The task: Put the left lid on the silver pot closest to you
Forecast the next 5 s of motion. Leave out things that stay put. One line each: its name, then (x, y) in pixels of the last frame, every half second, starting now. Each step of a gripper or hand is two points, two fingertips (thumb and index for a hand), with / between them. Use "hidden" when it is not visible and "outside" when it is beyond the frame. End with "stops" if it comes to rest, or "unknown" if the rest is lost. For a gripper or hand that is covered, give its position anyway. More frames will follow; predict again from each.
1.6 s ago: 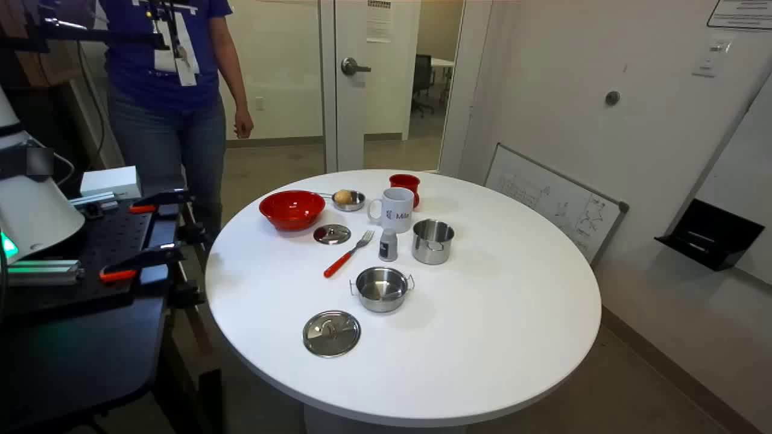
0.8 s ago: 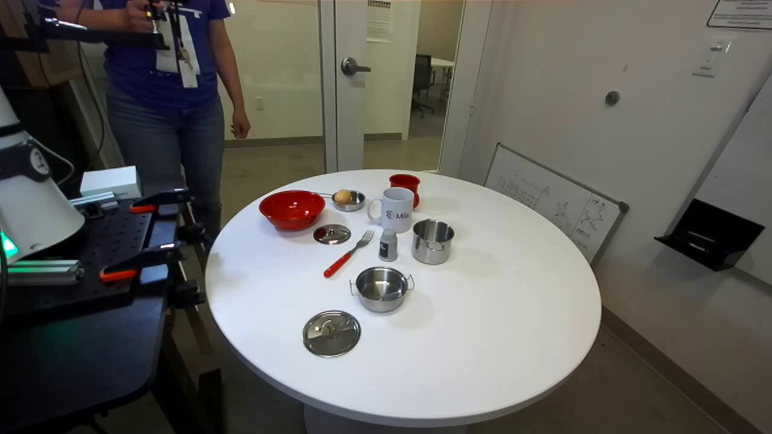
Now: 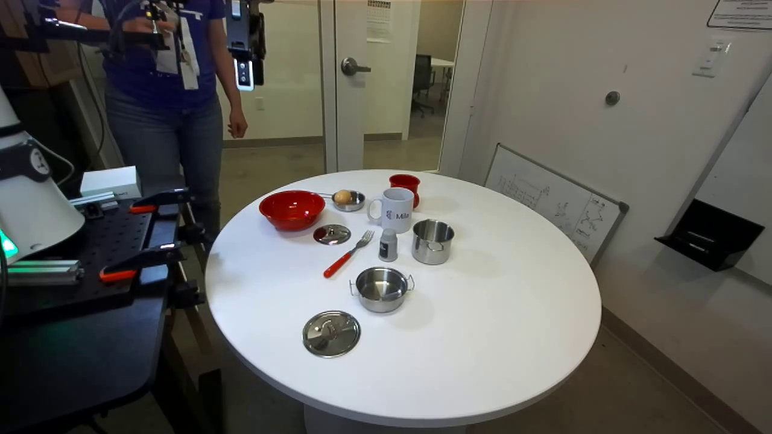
hand on the left: (157, 19)/(172, 28) (150, 31)/(163, 40) (143, 42)/(154, 51) (103, 20)/(115, 26) (81, 1)/(93, 5) (115, 6)/(128, 13) (129, 21)/(142, 29) (132, 44)/(146, 50) (127, 46)/(140, 53) stops
gripper: (250, 91)/(260, 87) (257, 100)/(267, 94) (293, 136)/(302, 124) (306, 166)/(312, 152) (309, 170)/(317, 155) (321, 186)/(329, 168) (332, 203)/(340, 186) (330, 223)/(343, 205) (324, 232)/(339, 215) (323, 236)/(339, 219) (324, 237)/(336, 226)

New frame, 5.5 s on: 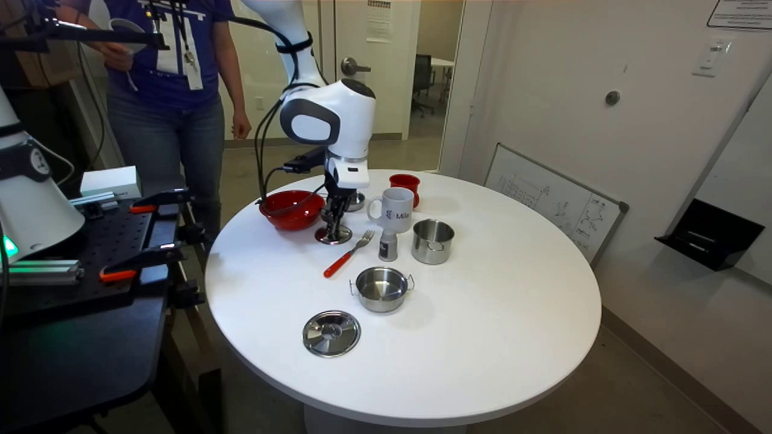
small silver lid: (333, 234) (338, 233) (358, 209) (364, 210) (369, 215) (370, 225) (369, 241) (371, 254) (375, 265) (379, 276) (381, 283)
hand on the left: (121, 46)/(133, 54) (107, 1)/(119, 7) (99, 0)/(111, 2) outside outside outside (117, 0)/(131, 8) (118, 7)/(133, 16) (120, 20)/(136, 29) (123, 32)/(139, 42) (121, 31)/(137, 41)
gripper: (332, 232)/(335, 229) (336, 231)/(340, 228) (357, 208)/(360, 204) (361, 207)/(365, 204) (371, 211)/(375, 208) (369, 212)/(373, 209) (367, 233)/(373, 230) (364, 253)/(371, 249) (372, 261)/(378, 257) (376, 273)/(382, 268) (378, 280)/(385, 275)

